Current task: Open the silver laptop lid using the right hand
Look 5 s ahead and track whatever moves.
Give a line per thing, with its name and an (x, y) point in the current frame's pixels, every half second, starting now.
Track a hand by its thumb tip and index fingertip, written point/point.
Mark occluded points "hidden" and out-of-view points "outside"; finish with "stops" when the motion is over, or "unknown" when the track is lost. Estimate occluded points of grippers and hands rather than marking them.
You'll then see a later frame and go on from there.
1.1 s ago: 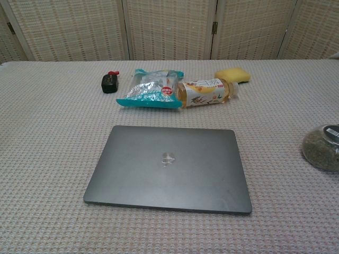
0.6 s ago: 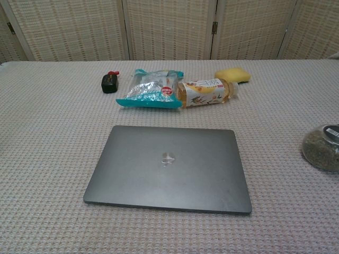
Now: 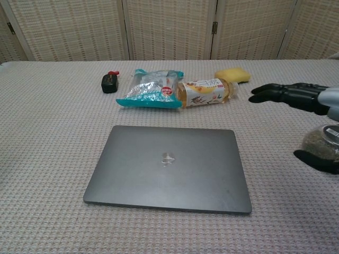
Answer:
silver laptop: (169, 168) (169, 168) (169, 168) (169, 168) (168, 164) (167, 158) (167, 153) (168, 148) (168, 144) (169, 142) (170, 139)
left robot hand: outside outside outside outside outside outside (0, 192)/(39, 142) (36, 208)/(80, 162) (79, 200)/(118, 162) (96, 192)/(129, 158) (98, 191)/(130, 157)
right robot hand: (294, 153)/(249, 100) (195, 201)/(147, 151) (167, 214)/(123, 164) (158, 213)/(115, 163) (152, 206)/(112, 161) (147, 194)/(111, 157) (147, 180)/(112, 147) (144, 162)/(113, 133) (147, 150)/(117, 122) (149, 149)/(119, 120) (153, 151)/(124, 124)

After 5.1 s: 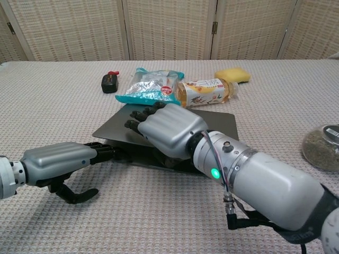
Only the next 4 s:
silver laptop: (170, 139) (172, 134) (173, 132) (174, 126) (176, 112) (180, 101) (181, 95) stops
right robot hand: (154, 152)/(124, 125) (163, 150)/(133, 122) (172, 140)/(142, 109) (187, 115)/(155, 79) (204, 82)/(175, 43) (216, 59)/(192, 22) (225, 42)/(208, 7) (229, 34)/(219, 1) (228, 31)/(222, 0)

